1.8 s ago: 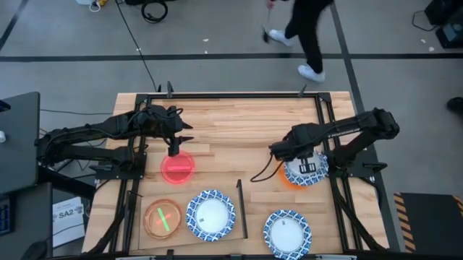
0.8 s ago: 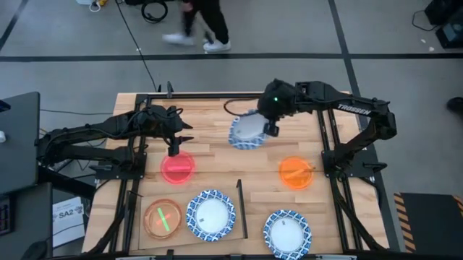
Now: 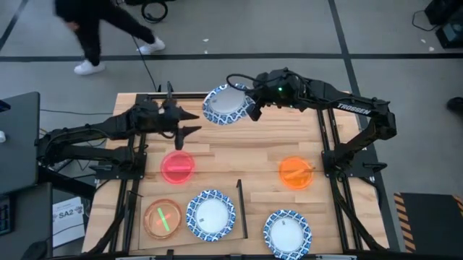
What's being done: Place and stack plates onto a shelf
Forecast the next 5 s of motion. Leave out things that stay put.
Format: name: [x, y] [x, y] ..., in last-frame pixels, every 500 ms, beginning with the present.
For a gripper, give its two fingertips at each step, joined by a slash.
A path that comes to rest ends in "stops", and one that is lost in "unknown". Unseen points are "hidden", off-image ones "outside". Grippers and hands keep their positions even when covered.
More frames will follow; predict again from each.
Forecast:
blue patterned paper plate: [226, 103] [222, 97] [215, 92] [214, 92] [214, 95] [215, 98] [217, 106] [218, 122] [213, 163] [204, 199] [206, 214]
robot's left gripper: [200, 117]/[201, 127] [199, 104]/[202, 113] [195, 95]/[199, 102] [195, 95]/[196, 96] [195, 95]/[195, 96] [195, 96]/[196, 96] [196, 97]/[196, 97] [201, 114]/[202, 114] [200, 151]/[199, 151] [191, 183]/[191, 183] [196, 196]/[196, 196]
robot's right gripper: [246, 93]/[246, 93] [242, 87]/[242, 87] [235, 87]/[235, 87] [235, 86]/[235, 86] [233, 90]/[234, 88] [230, 96]/[236, 85] [247, 95]/[253, 83] [277, 105]/[282, 92] [274, 121]/[277, 108] [269, 127]/[272, 115] [268, 127]/[272, 115]

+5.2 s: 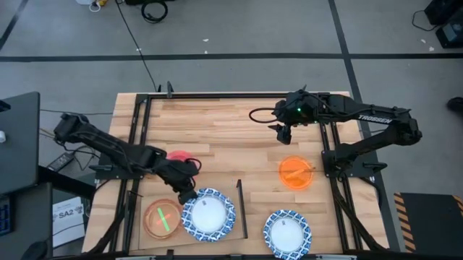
robot's left gripper: [197, 197]/[197, 197] [198, 198]/[198, 199] [199, 196]/[200, 198] [198, 195]/[200, 200] [198, 194]/[201, 200] [198, 194]/[201, 200] [197, 192]/[201, 201] [196, 185]/[198, 193] [197, 171]/[195, 182] [199, 145]/[201, 156] [183, 130]/[188, 141]

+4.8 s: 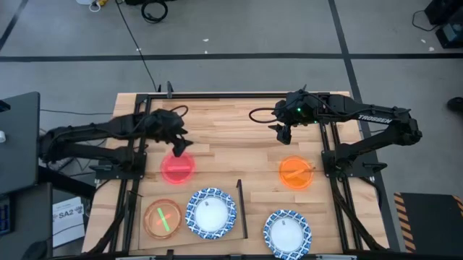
pink plastic plate: [177, 167] [177, 167] [177, 167] [177, 167] [177, 167] [179, 167] [182, 167] [183, 167] [181, 168] [183, 164] [186, 155]
robot's left gripper: [188, 133]/[193, 143] [178, 134]/[183, 145] [180, 140]/[184, 151] [180, 145]/[182, 156] [181, 147]/[183, 157] [181, 150]/[182, 155] [181, 151]/[182, 153] [182, 152]/[182, 152] [179, 153]/[179, 153] [181, 149]/[181, 149] [182, 138]/[182, 138]

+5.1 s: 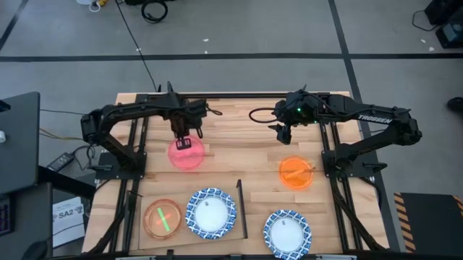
pink plastic plate: [186, 152] [184, 150] [176, 176] [169, 201] [165, 209] [162, 216] [160, 220] stops
robot's left gripper: [183, 136]/[183, 136] [180, 133]/[180, 133] [181, 152]/[181, 152] [170, 178]/[170, 178] [157, 196]/[157, 196] [161, 200]/[161, 200] [162, 201]/[162, 201] [165, 200]/[164, 201] [166, 197]/[165, 201] [167, 193]/[165, 202] [167, 193]/[165, 202]

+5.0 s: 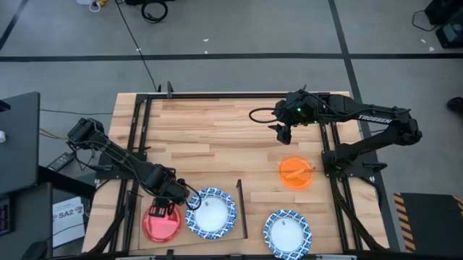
robot's left gripper: [167, 193]/[165, 202] [164, 197]/[162, 206] [171, 186]/[168, 195] [184, 151]/[183, 161] [185, 128]/[185, 138] [188, 121]/[188, 131] stops
robot's right gripper: [268, 127]/[272, 115] [268, 127]/[272, 115] [268, 127]/[272, 115] [263, 133]/[265, 121] [264, 154]/[264, 141] [273, 190]/[271, 178] [281, 210]/[277, 198] [289, 213]/[287, 202] [294, 214]/[293, 203] [290, 214]/[289, 203] [288, 222]/[287, 212]

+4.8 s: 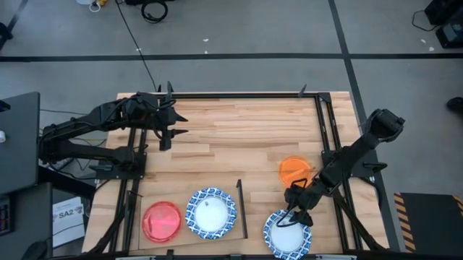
blue patterned paper plate: [287, 235] [288, 235] [288, 235] [289, 236] [291, 237] [286, 228] [278, 212] [263, 187] [239, 178] [214, 184] [209, 195]
robot's left gripper: [188, 121]/[188, 131] [188, 121]/[188, 131] [188, 121]/[188, 131] [188, 121]/[188, 131] [189, 120]/[189, 130] [189, 120]/[189, 130] [189, 120]/[189, 130] [186, 121]/[186, 130] [162, 126]/[161, 136] [155, 127]/[154, 138] [155, 127]/[154, 138]
robot's right gripper: [289, 221]/[287, 211] [288, 220]/[287, 213] [288, 218]/[287, 215] [288, 217]/[288, 217] [289, 218]/[289, 218] [286, 210]/[286, 210] [280, 194]/[280, 194] [268, 167]/[268, 167] [248, 156]/[248, 156] [220, 162]/[220, 162] [209, 178]/[209, 177]

